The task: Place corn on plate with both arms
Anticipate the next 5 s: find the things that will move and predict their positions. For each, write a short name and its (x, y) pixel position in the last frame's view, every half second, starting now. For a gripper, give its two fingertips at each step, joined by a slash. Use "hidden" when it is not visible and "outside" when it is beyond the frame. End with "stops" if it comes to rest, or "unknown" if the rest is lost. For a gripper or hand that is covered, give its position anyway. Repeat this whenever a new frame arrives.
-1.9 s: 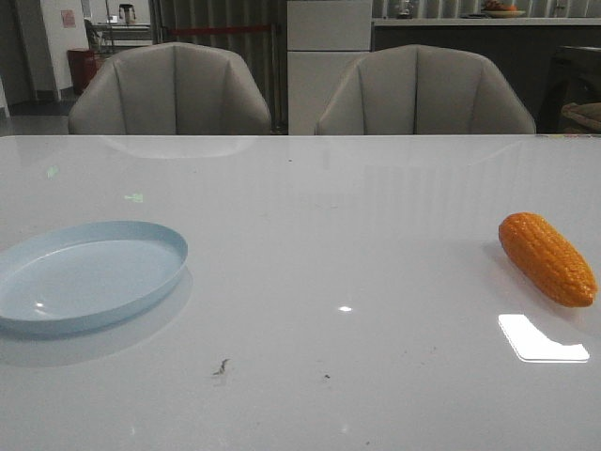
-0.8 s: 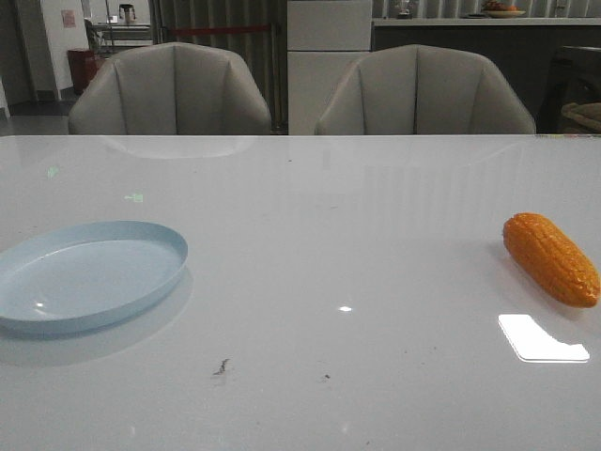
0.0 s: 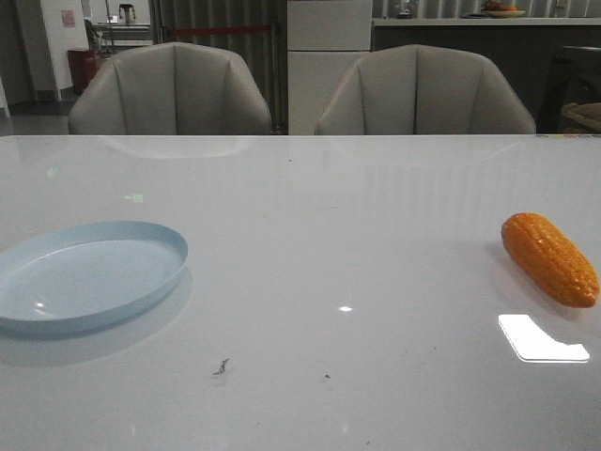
light blue plate: (81, 276) (81, 276) (81, 276) (81, 276) (81, 276) (100, 255) (146, 205) (195, 159) (316, 206) (330, 280) (327, 284)
robot's left gripper: outside outside outside outside outside/(22, 246) outside/(16, 270) (2, 261)/(16, 260) (116, 173)/(126, 167) (229, 213)/(239, 209) (243, 269)/(253, 267) (235, 266)/(267, 260)

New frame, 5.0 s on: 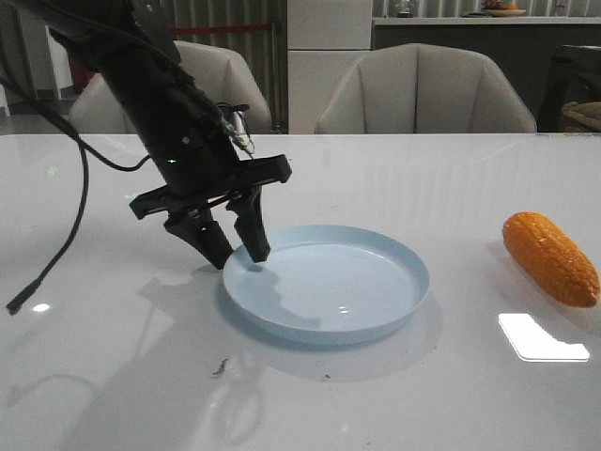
orange corn cob: (551, 259) (551, 259) (551, 259) (551, 259) (551, 259) (551, 259) (557, 260) (556, 248) (473, 171) (341, 184) (333, 268)
robot's left gripper: (235, 269)/(265, 263) (223, 92)/(259, 90) outside outside outside stops
robot's right gripper: outside outside outside outside outside (545, 144)/outside (525, 241)/(586, 248) (529, 263)/(578, 269) (445, 153)/(487, 156) (286, 195)/(328, 194) (290, 274)/(336, 270)

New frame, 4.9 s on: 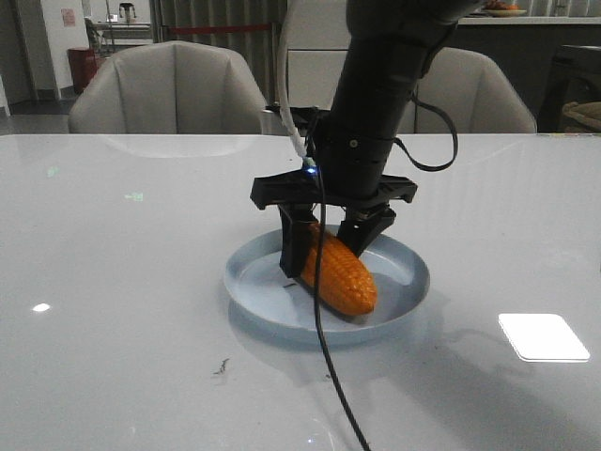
robot's right gripper: (292, 273)/(334, 269) (279, 235)/(330, 231) (382, 45)/(434, 53) outside outside outside outside outside outside stops

